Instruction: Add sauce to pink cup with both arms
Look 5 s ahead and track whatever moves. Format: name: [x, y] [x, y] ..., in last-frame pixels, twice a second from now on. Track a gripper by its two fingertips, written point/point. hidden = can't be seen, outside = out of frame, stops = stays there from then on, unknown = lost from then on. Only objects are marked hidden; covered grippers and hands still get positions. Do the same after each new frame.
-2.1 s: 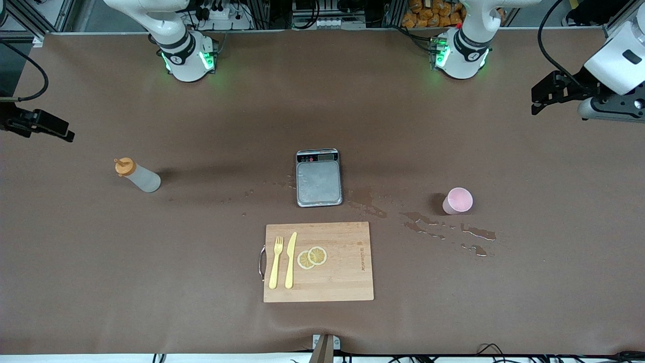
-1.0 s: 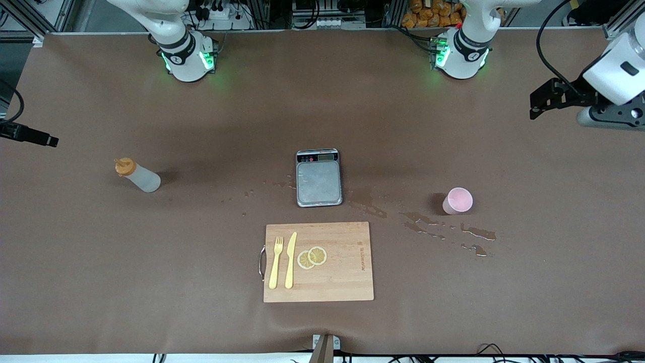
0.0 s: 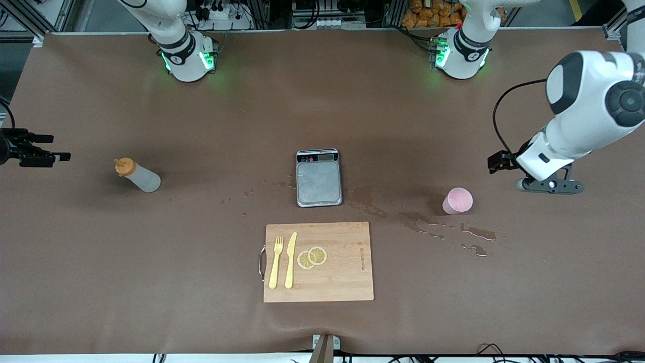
pink cup: [458, 201] [458, 201] [458, 201] [458, 201] [458, 201] [429, 193] [381, 179] [335, 166] [322, 175] [313, 181] [313, 181]
robot's left gripper: [492, 171]/[526, 173] [469, 191]/[499, 193] [464, 194]/[492, 197] [460, 198]/[483, 200] [467, 201]/[471, 201] [459, 204]/[461, 204] [408, 185]/[409, 185] [343, 162]/[344, 161] [325, 172]/[326, 171] [322, 178]/[325, 177] [311, 181]/[333, 176]
robot's right gripper: [54, 140]/[70, 156] [82, 147]/[91, 168] [103, 157]/[109, 179] [114, 165]/[118, 188] [124, 163]/[123, 187] [133, 162]/[133, 186] [143, 163]/[146, 186] [147, 166]/[149, 181] [146, 168]/[147, 179] [144, 172]/[146, 184] [143, 173]/[147, 187]

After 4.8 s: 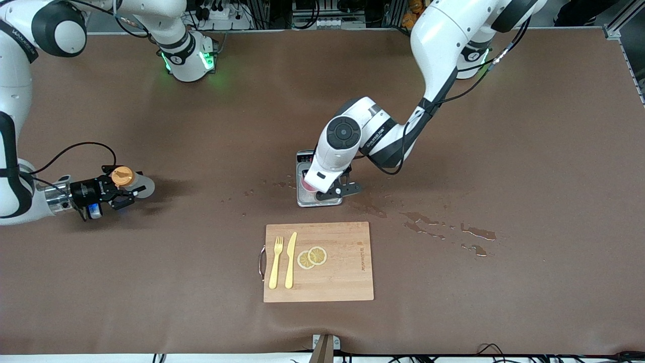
sauce bottle with orange cap: [134, 183] [140, 183] [156, 176] [176, 174] [207, 172] [234, 173] [243, 171] [247, 167] [246, 168] [246, 168] [232, 170]
robot's left gripper: [314, 181]/[330, 177] [319, 181]/[348, 174] [395, 194]/[427, 187] [453, 186]/[488, 181] [492, 159]/[531, 160] [541, 133]/[584, 134] [538, 128]/[581, 127] [536, 127]/[578, 126] stops
robot's right gripper: [143, 173]/[146, 186] [147, 172]/[153, 186] [163, 166]/[169, 180] [179, 162]/[185, 177] [205, 159]/[208, 173] [229, 160]/[229, 174] [234, 158]/[234, 171] [236, 154]/[234, 166] [236, 154]/[235, 166] [236, 154]/[235, 166] [226, 157]/[226, 170]

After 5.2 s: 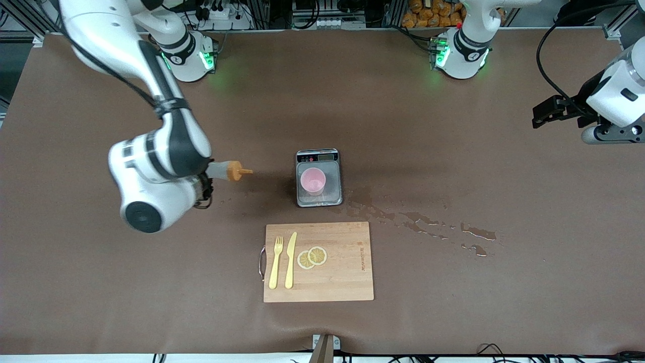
sauce bottle with orange cap: [222, 170] [172, 165] [126, 160] [128, 163] [130, 166] [132, 169] [134, 171] stops
robot's left gripper: [535, 125]/[577, 124] [535, 124]/[577, 123] [537, 129]/[580, 128] [540, 136]/[583, 136] [542, 137]/[584, 137] [543, 138]/[586, 137] [546, 139]/[589, 138] [549, 138]/[592, 137] [550, 138]/[594, 137] [559, 139]/[603, 137] [557, 139]/[600, 137]
robot's right gripper: [211, 158]/[213, 171] [171, 155]/[176, 167] [132, 152]/[139, 163] [123, 157]/[127, 166] [139, 159]/[142, 167] [140, 162]/[144, 172] [133, 158]/[141, 179] [106, 162]/[117, 183] [82, 167]/[100, 187] [64, 166]/[89, 182] [59, 147]/[91, 159]

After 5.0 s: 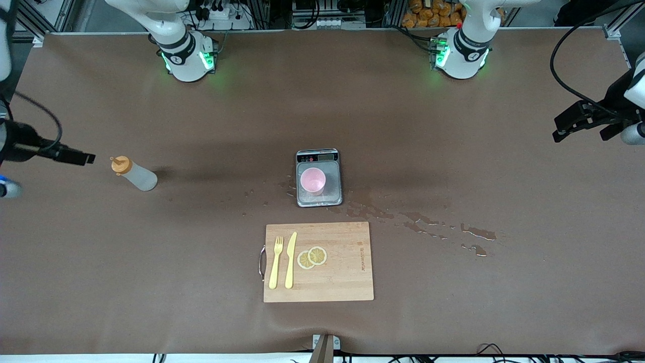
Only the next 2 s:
robot's right gripper: [61, 146]/[93, 157] [50, 125]/[86, 131] [17, 118]/[59, 123] [41, 133]/[85, 136] [40, 133]/[84, 136]

